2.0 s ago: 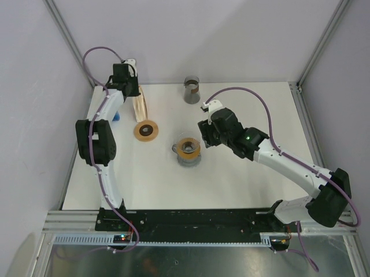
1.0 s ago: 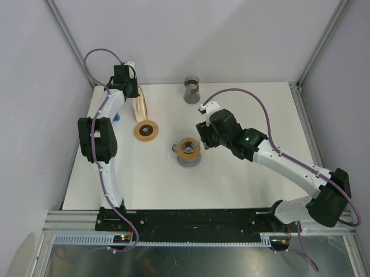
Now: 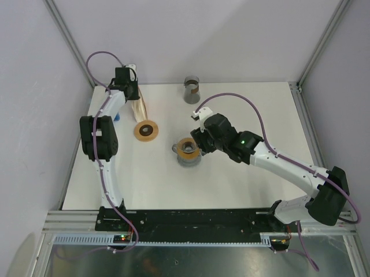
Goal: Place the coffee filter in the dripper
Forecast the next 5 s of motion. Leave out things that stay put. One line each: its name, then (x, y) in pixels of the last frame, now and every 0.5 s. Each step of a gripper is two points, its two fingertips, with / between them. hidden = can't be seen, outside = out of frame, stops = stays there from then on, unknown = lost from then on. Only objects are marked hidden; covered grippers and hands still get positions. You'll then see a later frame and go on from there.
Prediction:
white paper coffee filter: (138, 105) (138, 105) (138, 105) (138, 104) (138, 106) (139, 115) (141, 122) (144, 123) (166, 113) (196, 125) (193, 134)
robot's left gripper: (134, 96)/(137, 96) (136, 98)/(136, 98) (133, 92)/(133, 92) (132, 92)/(132, 92) (133, 89)/(133, 89) (137, 107)/(137, 107) (141, 115)/(141, 115) (142, 116)/(142, 116) (126, 108)/(141, 113) (137, 108)/(150, 114) (152, 113)/(164, 118)
robot's right gripper: (197, 145)/(208, 138) (197, 146)/(207, 139) (196, 148)/(206, 140) (195, 148)/(205, 140) (192, 142)/(204, 134) (153, 137)/(174, 124) (143, 128)/(156, 120) (158, 119)/(158, 119) (175, 111)/(175, 111) (196, 124)/(196, 124) (193, 137)/(193, 137)

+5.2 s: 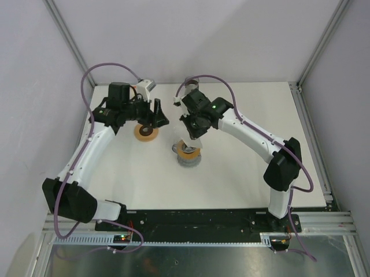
white paper coffee filter: (192, 137) (191, 138) (191, 138) (191, 138) (190, 139) (189, 141) (188, 144) (188, 144) (188, 143) (186, 142) (185, 142)
robot's left gripper: (157, 117)/(169, 121) (165, 119)/(176, 123) (164, 118)/(175, 123) (160, 117)/(173, 122) (151, 119)/(164, 123) (150, 119)/(162, 123) (156, 127)/(167, 129) (160, 132)/(169, 132) (167, 140)/(174, 139) (168, 146)/(173, 143) (170, 145)/(174, 143)
robot's right gripper: (191, 138)/(192, 138) (185, 139)/(196, 132) (186, 131)/(199, 121) (195, 120)/(195, 120) (186, 144)/(186, 144) (188, 148)/(188, 148) (190, 149)/(190, 149) (189, 149)/(189, 149) (186, 148)/(187, 147) stops

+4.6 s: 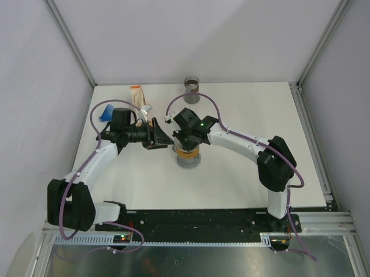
white paper coffee filter: (186, 141) (185, 142) (185, 142) (185, 142) (185, 142) (185, 142) (185, 141) (186, 141) (184, 143) (188, 141) (199, 135)
glass dripper with wooden collar and server: (187, 151) (187, 151) (187, 151) (187, 151) (187, 151) (187, 151) (187, 151) (187, 151) (185, 151) (189, 148) (199, 143)
robot's left gripper: (168, 146)/(174, 142) (170, 145)/(174, 143) (170, 145)/(174, 143) (170, 144)/(174, 142) (169, 144)/(174, 142) (168, 141)/(174, 138) (167, 141)/(173, 137) (157, 135)/(164, 133) (143, 134)/(152, 132) (142, 135)/(152, 133) (145, 137)/(155, 136)
robot's right gripper: (186, 148)/(186, 147) (184, 148)/(185, 148) (182, 141)/(185, 139) (186, 133)/(197, 126) (190, 140)/(202, 133) (189, 140)/(200, 134) (189, 138)/(201, 131) (185, 132)/(185, 131) (183, 149)/(183, 149) (183, 147)/(183, 147) (190, 147)/(190, 147)

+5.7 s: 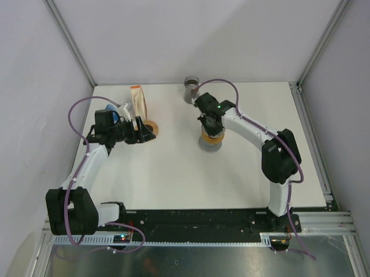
white paper coffee filter: (213, 126) (219, 124) (223, 123) stops
glass dripper with wooden collar and server: (212, 135) (218, 133) (221, 132) stops
robot's left gripper: (145, 137)/(155, 136) (145, 137)/(155, 136) (145, 137)/(155, 136) (145, 137)/(155, 136) (145, 136)/(155, 136) (144, 136)/(155, 136) (144, 136)/(155, 135) (144, 136)/(155, 135) (144, 136)/(155, 135) (144, 133)/(155, 134) (140, 115)/(155, 120)
robot's right gripper: (214, 134)/(214, 134) (223, 129)/(223, 129) (221, 128)/(224, 126) (220, 127)/(226, 124) (220, 125)/(227, 122) (224, 124)/(224, 124) (223, 130)/(223, 130) (223, 131)/(223, 131) (225, 125)/(225, 125) (222, 120)/(226, 117) (224, 109)/(245, 100)

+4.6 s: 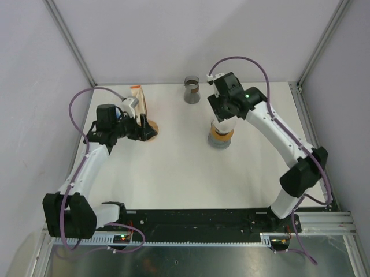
glass carafe with brown band: (192, 90) (192, 90) (192, 90) (192, 90) (190, 92) (183, 114) (180, 130) (178, 143) (176, 156) stops
robot's left gripper: (144, 129)/(156, 132) (148, 107)/(163, 113) (173, 73)/(187, 75) (178, 79)/(188, 80) (184, 82)/(184, 82) (179, 103)/(179, 103) (170, 125)/(170, 125) (171, 142)/(171, 142) (173, 146)/(173, 146) (169, 136)/(180, 145) (144, 117)/(152, 122)
robot's right gripper: (220, 116)/(231, 111) (228, 110)/(250, 103) (236, 118)/(258, 112) (237, 123)/(259, 117) (237, 125)/(259, 118) (233, 127)/(255, 119) (215, 136)/(236, 126) (200, 146)/(220, 133) (200, 146)/(220, 134) (201, 146)/(220, 134) (202, 148)/(222, 135)

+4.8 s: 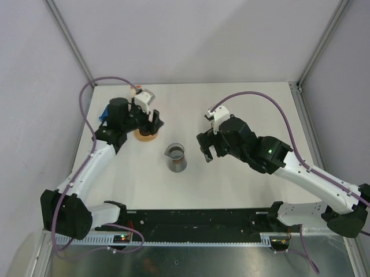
wooden ring with dark centre: (146, 130) (146, 130) (146, 130) (147, 130) (148, 128) (150, 119) (152, 115) (153, 114) (170, 115) (183, 116) (177, 118)
robot's left gripper: (151, 115)/(163, 122) (143, 130)/(151, 136) (145, 129)/(151, 134) (150, 129)/(153, 132) (153, 131)/(153, 131) (154, 122)/(154, 122) (155, 113)/(155, 113) (157, 118)/(157, 118) (147, 111)/(158, 121) (154, 114)/(161, 117) (161, 121)/(164, 121)
robot's right gripper: (202, 148)/(221, 135) (203, 148)/(222, 135) (203, 149)/(222, 136) (203, 149)/(222, 136) (204, 150)/(223, 137) (196, 150)/(215, 137) (163, 132)/(179, 122) (160, 119)/(161, 118) (176, 122)/(178, 121) (191, 124)/(192, 122) (182, 123)/(182, 122)

